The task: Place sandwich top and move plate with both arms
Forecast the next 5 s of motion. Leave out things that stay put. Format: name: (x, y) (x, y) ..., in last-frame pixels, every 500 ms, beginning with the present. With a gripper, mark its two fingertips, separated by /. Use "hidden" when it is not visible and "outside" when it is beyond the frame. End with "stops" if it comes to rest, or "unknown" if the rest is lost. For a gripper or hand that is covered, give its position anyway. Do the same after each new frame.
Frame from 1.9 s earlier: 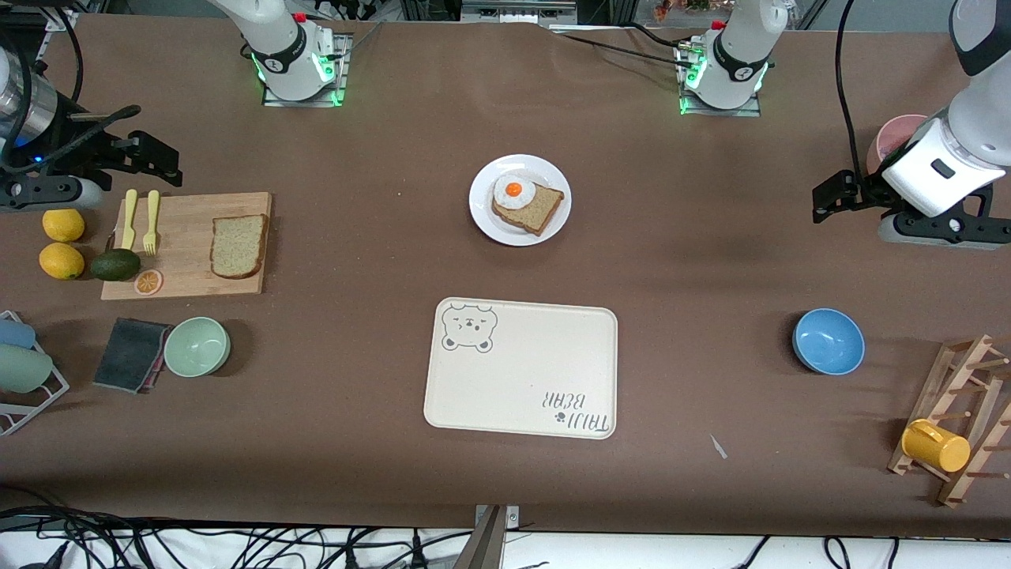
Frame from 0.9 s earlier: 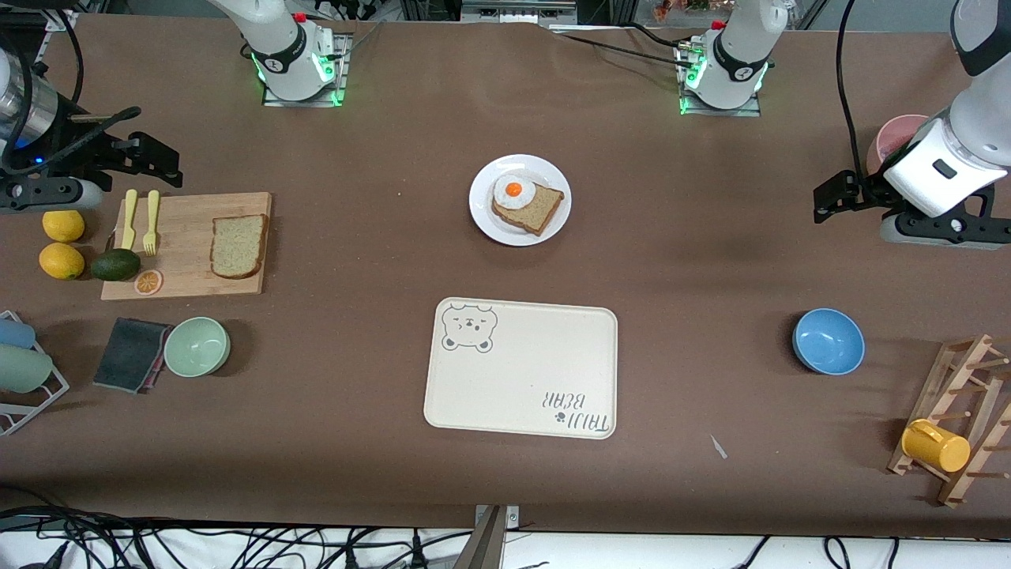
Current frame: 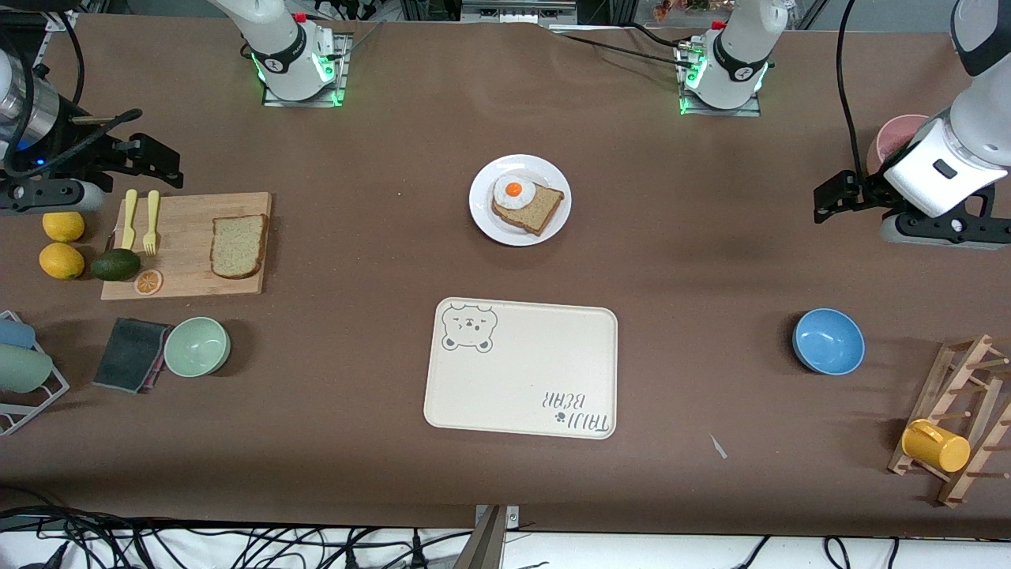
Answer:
robot's left gripper: (818, 216)/(881, 222) (817, 216)/(880, 222) (815, 216)/(877, 222) (803, 213)/(865, 221) (803, 213)/(866, 221) (803, 213)/(866, 221) (802, 210)/(865, 218) (795, 208)/(857, 217) (798, 205)/(861, 214) stops
robot's right gripper: (114, 186)/(178, 182) (114, 186)/(179, 182) (115, 186)/(179, 183) (122, 188)/(185, 184) (139, 193)/(199, 190) (158, 203)/(215, 200) (183, 215)/(238, 216) (209, 227)/(261, 228) (220, 233)/(270, 233) (230, 242)/(278, 241) (235, 247)/(281, 245)

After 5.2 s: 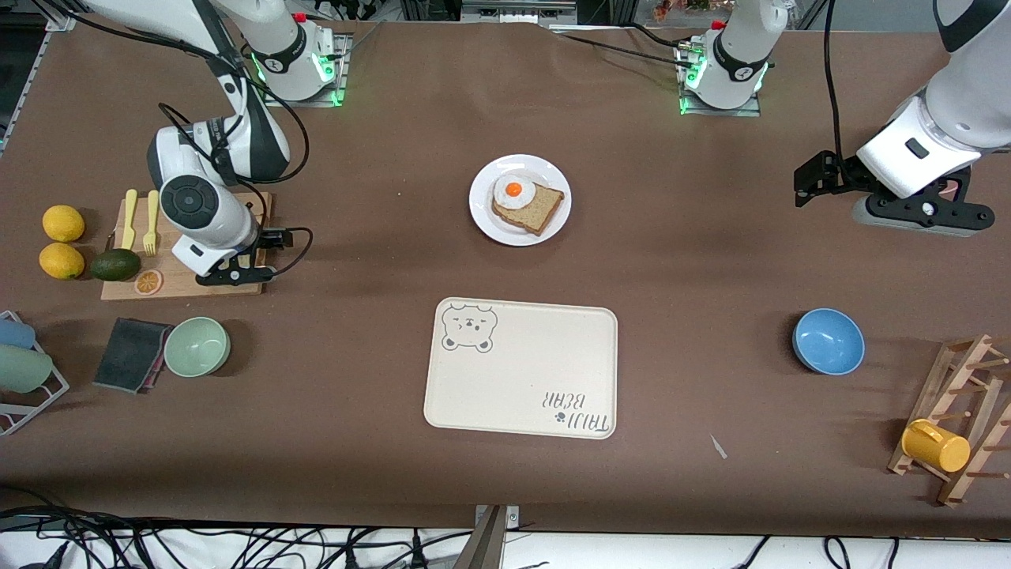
plain bread slice: (238, 247) (238, 247) (238, 247) (238, 247) (238, 247) (238, 247) (238, 247) (239, 246) (246, 242) (272, 240) (354, 217)
robot's right gripper: (233, 248)/(278, 246) (232, 248)/(275, 246) (242, 250)/(275, 248) (249, 250)/(269, 249) (250, 250)/(268, 249) (250, 249)/(266, 248) (255, 249)/(258, 248) (254, 250)/(256, 250) (246, 254)/(249, 254) (280, 247)/(283, 247) (355, 224)/(357, 224)

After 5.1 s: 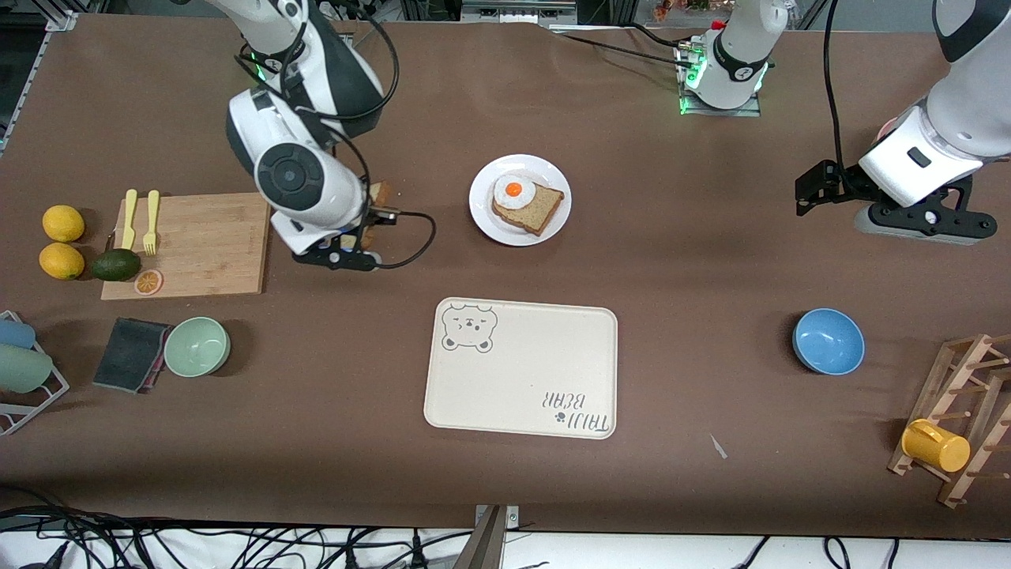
plain bread slice: (366, 213) (447, 172) (501, 171) (510, 179) stops
robot's left gripper: (801, 209)/(864, 218) (801, 209)/(864, 218) (801, 209)/(864, 218) (801, 209)/(864, 218) (802, 210)/(865, 218) (802, 210)/(866, 218) (802, 210)/(866, 218) (802, 210)/(865, 218) (792, 212)/(854, 221) (745, 222)/(801, 236) (657, 233)/(696, 249)
robot's right gripper: (367, 219)/(369, 219) (448, 176)/(450, 177) (503, 168)/(505, 168) (511, 172)/(513, 173) (517, 176)/(519, 177) (521, 182)/(524, 183) (508, 183)/(535, 193) (497, 195)/(537, 211) (466, 221)/(508, 240) (415, 245)/(463, 260) (316, 244)/(372, 251)

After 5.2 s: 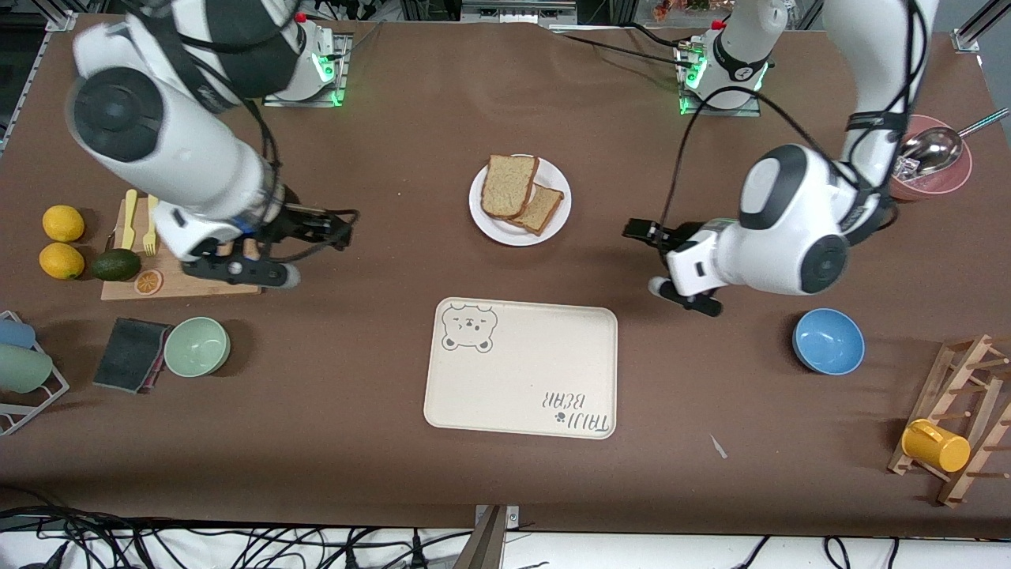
plain bread slice: (509, 187) (509, 187) (509, 187) (509, 187) (509, 187) (507, 187) (507, 191) (509, 206) (515, 244) (522, 283) (529, 328)
white round plate: (520, 199) (520, 199) (520, 199) (520, 199) (520, 199) (520, 199) (521, 203) (524, 217) (532, 255) (541, 294) (549, 337)
toasted bread slice: (528, 207) (528, 207) (528, 207) (528, 207) (528, 207) (528, 207) (529, 209) (534, 221) (543, 259) (553, 296) (562, 337)
robot's left gripper: (627, 230)/(664, 246) (561, 215)/(593, 229) (555, 209)/(579, 225) (545, 209)/(564, 224) (548, 215)/(558, 225) (553, 221)/(557, 225) (554, 220)/(555, 221) (562, 228)/(563, 229) (576, 250)/(577, 251) (593, 301)/(593, 302) (603, 344)/(604, 344)
robot's right gripper: (282, 237)/(340, 244) (200, 210)/(261, 215) (135, 205)/(197, 206) (101, 204)/(163, 203) (102, 205)/(164, 203) (97, 205)/(160, 204) (93, 205)/(156, 205) (87, 206)/(150, 206) (80, 205)/(144, 206) (70, 201)/(135, 203) (71, 200)/(135, 202)

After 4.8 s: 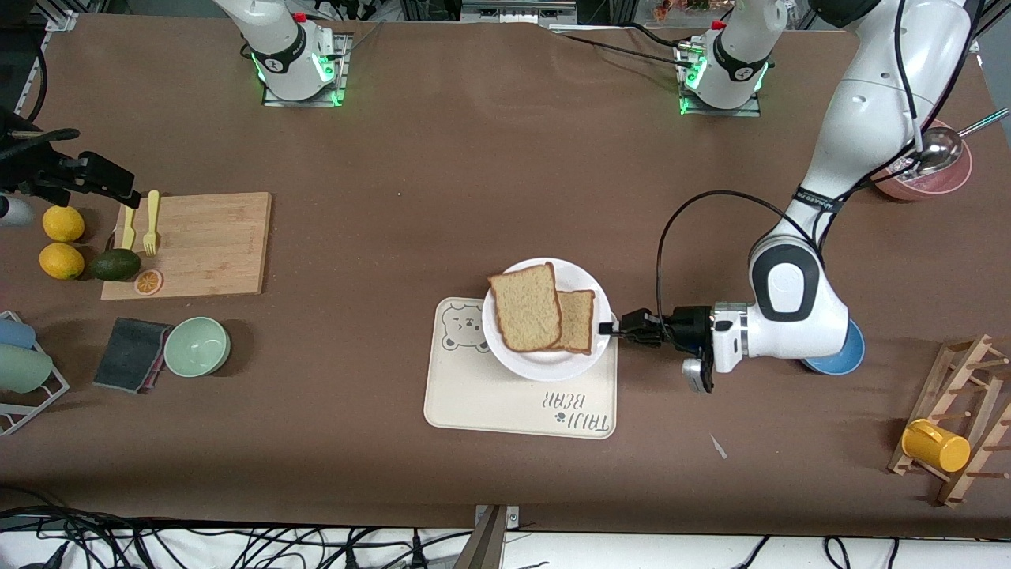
plain bread slice: (526, 308) (534, 363) (511, 369) (504, 363) stops
white round plate: (547, 319) (555, 370) (531, 374) (523, 369) stops
toasted bread slice: (559, 321) (567, 366) (544, 370) (536, 366) stops
robot's left gripper: (600, 327)/(600, 328) (609, 371)/(610, 371) (581, 371)/(582, 371) (573, 368)/(574, 369) (566, 366)/(571, 368) (595, 372)/(611, 384) (628, 363)/(650, 380) (650, 344)/(679, 364) (675, 319)/(713, 337) (717, 297)/(768, 301) (811, 228)/(877, 232)
robot's right gripper: (71, 201)/(136, 202) (72, 200)/(137, 202) (77, 200)/(141, 201) (90, 204)/(154, 202) (114, 211)/(178, 206) (111, 210)/(175, 207) (114, 209)/(176, 207) (115, 190)/(176, 189) (103, 204)/(165, 204) (99, 214)/(160, 215) (107, 216)/(168, 215)

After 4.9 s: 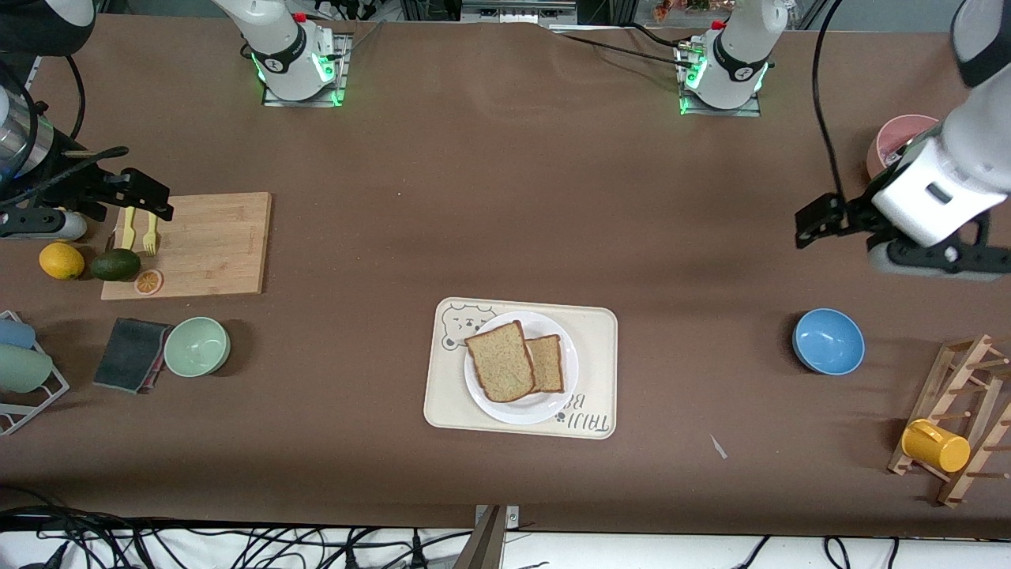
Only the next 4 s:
robot's left gripper: (800, 240)/(864, 246) (805, 217)/(868, 219) (805, 212)/(868, 213) (799, 209)/(862, 211) stops
robot's right gripper: (107, 216)/(168, 215) (106, 216)/(167, 216) (99, 216)/(160, 217) (89, 216)/(149, 219) (79, 219)/(140, 222) stops

